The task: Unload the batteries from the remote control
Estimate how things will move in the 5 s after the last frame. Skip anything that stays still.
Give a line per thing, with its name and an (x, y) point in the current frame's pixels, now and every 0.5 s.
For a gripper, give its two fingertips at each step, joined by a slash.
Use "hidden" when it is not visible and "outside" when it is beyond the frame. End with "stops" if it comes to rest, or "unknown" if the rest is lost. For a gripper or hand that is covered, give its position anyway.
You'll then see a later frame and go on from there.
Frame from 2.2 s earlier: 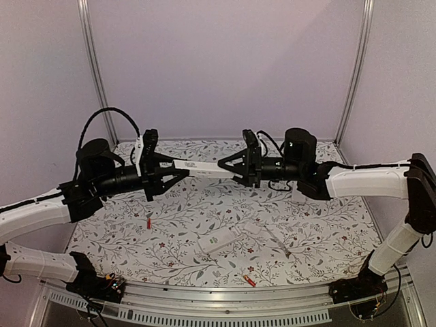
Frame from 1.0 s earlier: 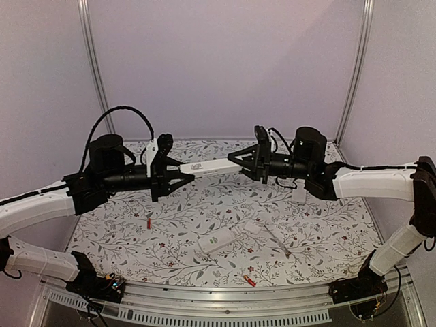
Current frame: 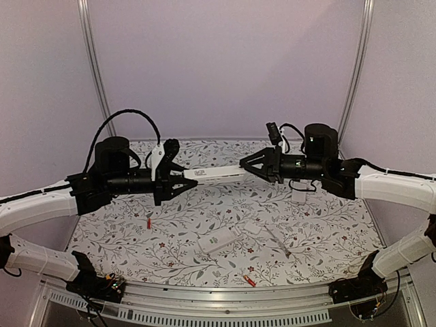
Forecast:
long white remote control: (213, 176) (213, 177) (212, 179) (211, 175) (198, 178) (200, 186) (206, 198) (211, 212) (211, 219) stops
long white back cover: (215, 172) (214, 170) (213, 169) (238, 149) (260, 153) (265, 182) (262, 194) (258, 201) stops
black and green battery: hidden hidden (228, 176) (228, 173) (213, 172) (213, 180) (218, 193) (222, 208) (222, 214) stops
black battery: hidden hidden (228, 173) (226, 170) (211, 170) (212, 178) (217, 191) (221, 206) (221, 211) stops
robot's left gripper: (194, 175)/(197, 183) (194, 175)/(197, 183) (194, 176)/(197, 183) (194, 175)/(197, 182) (182, 177)/(187, 181) (186, 188)/(190, 192) (195, 202)/(199, 206) (197, 214)/(201, 217) (196, 215)/(204, 221) (186, 197)/(199, 205) (180, 183)/(195, 186)
robot's right gripper: (241, 163)/(244, 166) (241, 164)/(243, 166) (238, 163)/(239, 164) (256, 154)/(256, 155) (289, 143)/(289, 143) (282, 180)/(282, 180) (279, 186)/(286, 190) (285, 183)/(297, 188) (288, 190)/(301, 194) (278, 219)/(289, 219) (281, 250)/(291, 247)

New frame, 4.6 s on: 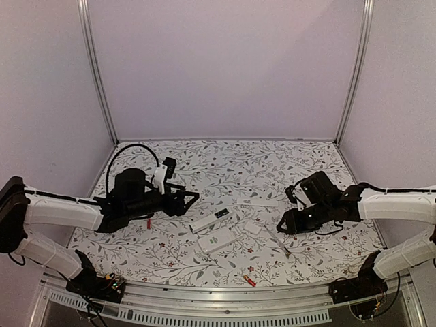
clear-handled screwdriver: (277, 241) (277, 241) (280, 241) (261, 217) (240, 202) (232, 200) (226, 188) (218, 172) (212, 167) (209, 164) (208, 163)
robot's left gripper: (184, 189)/(198, 195) (179, 183)/(195, 187) (179, 183)/(194, 186) (185, 168)/(196, 169) (219, 182)/(224, 186) (224, 183)/(224, 184) (215, 170)/(215, 170) (203, 159)/(203, 159) (199, 155)/(199, 155) (197, 154)/(197, 154) (195, 153)/(195, 153)
robot's right gripper: (278, 229)/(288, 228) (281, 251)/(290, 249) (285, 246)/(287, 245) (268, 225)/(269, 224) (241, 213)/(242, 212) (239, 212)/(239, 211) (241, 194)/(249, 188) (240, 167)/(244, 166) (219, 166)/(221, 166) (213, 166)/(214, 166) (211, 166)/(211, 166)

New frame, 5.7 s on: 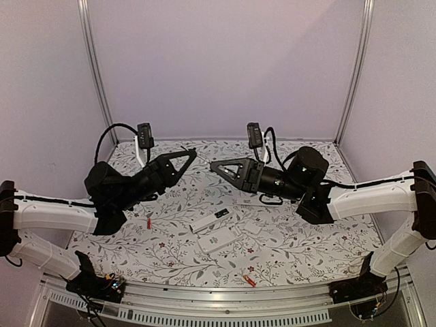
long white remote control: (211, 220) (211, 220) (211, 220) (211, 220) (211, 220) (214, 222) (217, 224) stops
clear-handled screwdriver: (207, 162) (209, 161) (224, 163) (270, 187) (274, 191) (274, 198) (272, 207) (262, 218) (256, 214) (254, 216) (252, 217)
black and green battery: (222, 215) (222, 215) (222, 215) (222, 215) (222, 215) (226, 217) (229, 219) stops
black battery: (221, 212) (221, 212) (221, 212) (221, 212) (221, 212) (224, 214) (228, 217) stops
robot's left gripper: (195, 152)/(195, 152) (194, 152)/(194, 153) (186, 160)/(190, 162) (189, 196)/(202, 202) (197, 216)/(209, 228) (204, 221)/(210, 228) (210, 226)/(213, 231) stops
robot's right gripper: (211, 166)/(211, 166) (210, 164)/(210, 165) (226, 158)/(228, 158) (265, 186)/(267, 186) (268, 191)/(270, 191) (269, 194)/(271, 194) (268, 210)/(271, 209) (259, 219)/(261, 218) (252, 214)/(255, 214) (251, 216)/(253, 216) (249, 218)/(251, 217)

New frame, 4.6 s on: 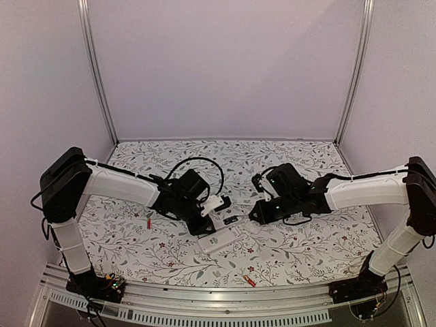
long white remote control: (219, 225) (219, 225) (218, 225) (218, 225) (218, 225) (218, 225) (217, 224) (216, 223) (215, 217) stops
clear-handled screwdriver: (253, 216) (251, 217) (248, 214) (251, 216) (253, 218) (252, 218) (251, 215) (248, 215) (255, 223) (259, 229) (257, 232)
black and green battery: (231, 221) (231, 221) (223, 218) (230, 227) (235, 233) stops
black battery: (230, 219) (230, 219) (230, 222) (230, 221) (230, 221) (229, 220) (227, 218) (220, 224) (216, 226) stops
robot's left gripper: (211, 226)/(214, 232) (211, 226)/(214, 232) (209, 227)/(212, 232) (209, 225)/(212, 231) (209, 225)/(212, 231) (209, 225)/(212, 230) (208, 224)/(211, 230) (209, 220)/(212, 225) (204, 214)/(211, 224) (210, 207)/(222, 223) (209, 232)/(221, 249)
robot's right gripper: (251, 216)/(253, 216) (248, 218)/(251, 218) (242, 216)/(245, 216) (249, 224)/(251, 224) (250, 217)/(252, 216) (250, 219)/(252, 219) (247, 220)/(250, 220) (241, 213)/(243, 213) (252, 224)/(254, 224) (254, 231)/(256, 231) (251, 233)/(254, 233)

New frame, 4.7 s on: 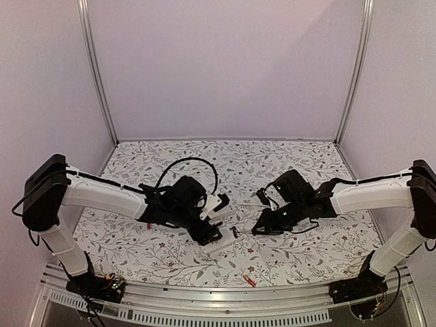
clear-handled screwdriver: (259, 231) (256, 232) (252, 237) (253, 235) (252, 232) (245, 237) (242, 237) (280, 208) (288, 223) (281, 228) (279, 236)
black and green battery: (235, 233) (234, 233) (228, 233) (226, 233) (226, 233) (222, 239) (219, 246) (226, 262) (229, 267) (227, 263) (228, 264)
robot's left gripper: (209, 221)/(221, 238) (211, 235)/(221, 250) (212, 237)/(220, 248) (212, 236)/(220, 247) (212, 236)/(220, 247) (212, 235)/(220, 246) (209, 232)/(221, 248) (212, 210)/(225, 228) (162, 147)/(182, 153) (149, 141)/(169, 145) (143, 134)/(164, 139)
robot's right gripper: (254, 232)/(256, 232) (250, 233)/(253, 233) (252, 237)/(254, 238) (249, 236)/(251, 236) (249, 230)/(251, 230) (241, 237)/(243, 237) (237, 240)/(239, 240) (275, 204)/(277, 205) (284, 224)/(286, 224) (278, 222)/(287, 224) (298, 181)/(318, 187)

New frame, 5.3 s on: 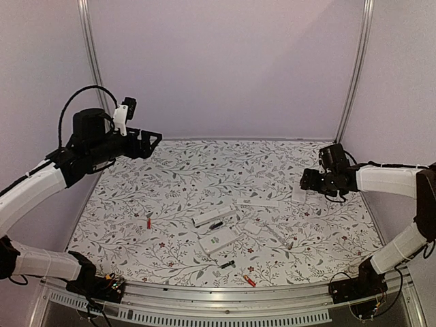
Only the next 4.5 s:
small white remote control: (299, 190) (299, 190) (301, 189) (298, 185) (255, 199) (225, 209) (223, 209) (223, 208) (224, 209) (232, 213)
small white battery cover: (300, 181) hidden hidden (292, 172) (245, 188) (214, 198) (212, 198) (211, 196) (208, 193) (192, 189)
robot's left gripper: (139, 132)/(161, 137) (139, 132)/(160, 137) (138, 132)/(160, 137) (149, 142)/(169, 146) (192, 173)/(205, 180) (205, 191)/(213, 193) (208, 199)/(211, 199) (207, 196)/(210, 196) (206, 194)/(208, 194) (194, 185)/(195, 185)
robot's right gripper: (302, 181)/(323, 186) (293, 191)/(312, 193) (295, 189)/(307, 190) (292, 187)/(304, 186) (248, 203)/(258, 195) (215, 215)/(225, 205) (216, 213)/(226, 203) (217, 212)/(228, 202) (218, 211)/(229, 201) (227, 216)/(238, 207)

